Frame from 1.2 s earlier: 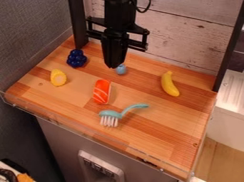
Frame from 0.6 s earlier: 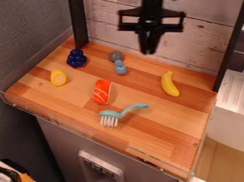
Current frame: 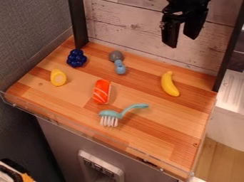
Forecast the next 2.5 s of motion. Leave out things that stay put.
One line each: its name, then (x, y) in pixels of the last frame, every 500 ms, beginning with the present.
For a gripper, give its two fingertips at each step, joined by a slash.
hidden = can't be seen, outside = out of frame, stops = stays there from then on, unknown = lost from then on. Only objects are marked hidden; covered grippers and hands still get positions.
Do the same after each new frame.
black robot gripper: (173, 48)/(192, 39) (179, 50)/(201, 43) (184, 55)/(210, 51) (183, 72)/(208, 66) (180, 95)/(200, 83) (174, 105)/(198, 95)

